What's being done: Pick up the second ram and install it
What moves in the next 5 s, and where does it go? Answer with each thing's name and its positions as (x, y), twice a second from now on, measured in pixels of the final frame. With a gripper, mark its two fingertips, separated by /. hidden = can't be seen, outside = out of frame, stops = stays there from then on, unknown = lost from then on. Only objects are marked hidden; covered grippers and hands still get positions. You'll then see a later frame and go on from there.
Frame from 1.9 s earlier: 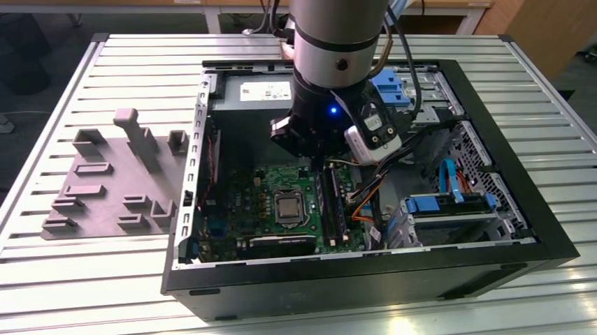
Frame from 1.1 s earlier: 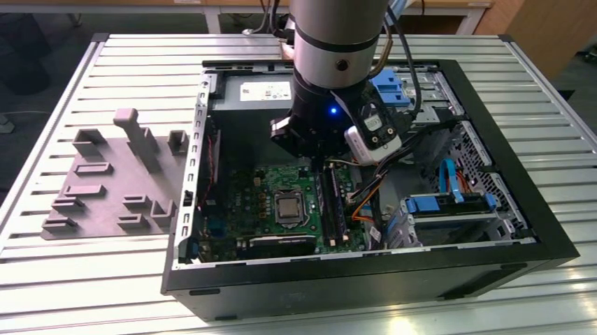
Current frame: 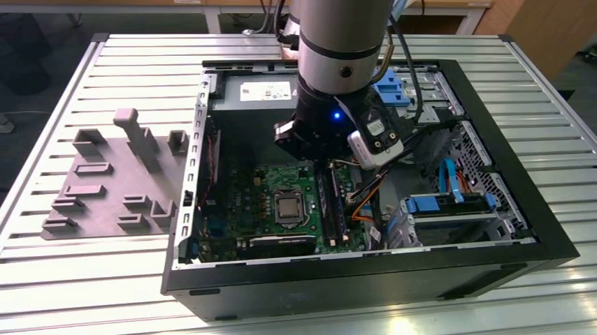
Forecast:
gripper: (322, 175)/(320, 176) (325, 178)/(322, 179) (325, 182)/(322, 182) (325, 185)/(322, 185) (325, 185)/(322, 185) (325, 185)/(322, 186) (325, 185)/(322, 186) (327, 186)/(324, 186) stops

